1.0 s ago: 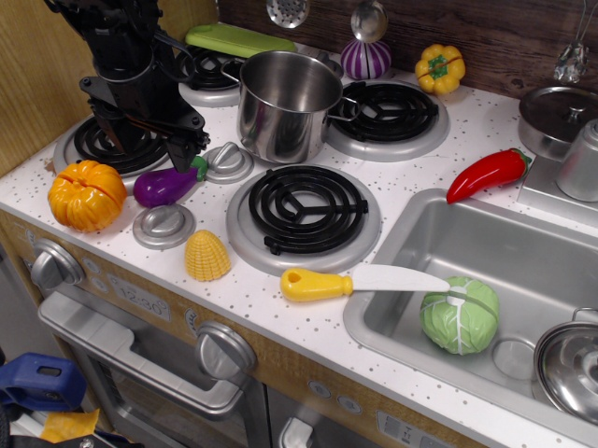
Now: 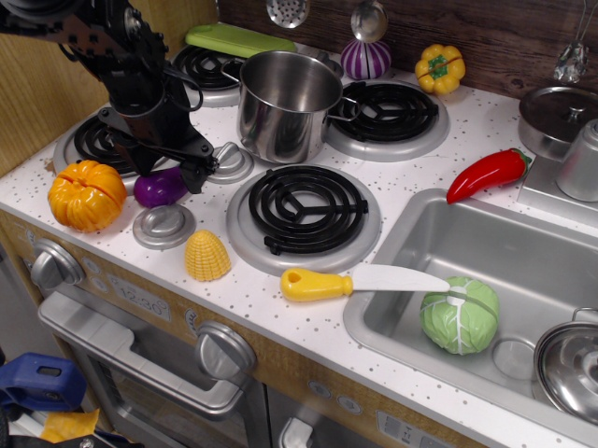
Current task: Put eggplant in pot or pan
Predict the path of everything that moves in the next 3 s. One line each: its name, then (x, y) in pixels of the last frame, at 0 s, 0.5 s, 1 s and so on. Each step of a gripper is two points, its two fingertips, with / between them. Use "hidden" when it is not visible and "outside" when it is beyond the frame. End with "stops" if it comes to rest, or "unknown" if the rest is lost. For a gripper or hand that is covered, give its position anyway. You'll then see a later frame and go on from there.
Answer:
purple toy eggplant: (167, 184) (172, 180) (183, 177) (164, 162) (162, 118) (210, 67) (255, 37)
black robot gripper: (143, 175)/(195, 192) (148, 184)/(197, 201) (168, 185)/(209, 197) (145, 172)/(188, 185) (140, 128)/(184, 144) (190, 75)/(233, 93) (236, 45)/(278, 65)

